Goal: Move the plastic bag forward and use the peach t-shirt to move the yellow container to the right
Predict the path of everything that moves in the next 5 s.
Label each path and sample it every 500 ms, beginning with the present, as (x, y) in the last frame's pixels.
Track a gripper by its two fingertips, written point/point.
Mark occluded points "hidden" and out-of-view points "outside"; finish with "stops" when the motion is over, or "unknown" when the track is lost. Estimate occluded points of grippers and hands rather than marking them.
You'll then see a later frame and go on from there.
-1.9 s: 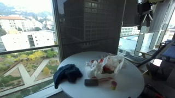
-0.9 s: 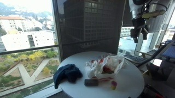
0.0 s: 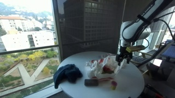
white and red plastic bag: (105, 68) (104, 68) (104, 68) (103, 69) (101, 69) (99, 70) (95, 68) (92, 65) (90, 62) (89, 60) (89, 60)
gripper: (127, 64)/(120, 66) (124, 59)/(116, 63) (127, 61)/(119, 65) (125, 65)/(121, 67) (117, 66)/(117, 66) (108, 66)/(107, 67) (99, 59)/(98, 60) (96, 55)/(96, 55) (96, 48)/(95, 49) (98, 46)/(95, 48) (100, 43)/(95, 46)

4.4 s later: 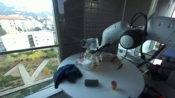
peach t-shirt: (112, 59) (112, 59) (112, 59) (112, 59) (112, 59) (112, 59) (112, 59) (112, 59) (113, 58) (115, 55) (119, 53)
gripper: (97, 46)/(95, 48) (100, 44)/(95, 47) (105, 44)/(100, 47) (115, 50)/(109, 52) (118, 53)/(112, 55) (117, 56)/(111, 57) (116, 60)/(111, 60) (113, 59)/(112, 59) (114, 56)/(113, 56) (116, 49)/(116, 49) (121, 44)/(121, 44)

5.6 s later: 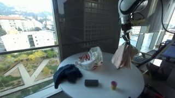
peach t-shirt: (124, 56) (124, 70) (113, 74) (115, 80) (113, 88) (113, 88) (113, 88) (113, 88) (112, 88) (112, 88) (111, 87)
gripper: (129, 44)/(129, 45) (128, 55)/(128, 56) (120, 61)/(120, 62) (120, 66)/(120, 66) (120, 65)/(119, 69) (120, 65)/(118, 72) (120, 73)/(118, 80) (119, 80)/(117, 88) (117, 83)/(115, 92) (113, 81)/(111, 90) (111, 82)/(110, 87)

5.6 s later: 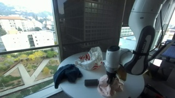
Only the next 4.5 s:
peach t-shirt: (110, 86) (110, 80) (108, 64) (110, 52) (113, 54) (114, 65) (114, 72) (115, 76) stops
yellow container with pink lid: hidden hidden hidden (117, 78) (121, 82) (122, 83) hidden hidden hidden hidden
gripper: (110, 83)/(110, 85) (110, 76)/(110, 77) (108, 59)/(108, 60) (111, 43)/(110, 44) (114, 48)/(113, 49) (115, 60)/(114, 61) (115, 69)/(114, 70) (117, 69)/(112, 72) (119, 63)/(113, 67) (120, 56)/(114, 59)

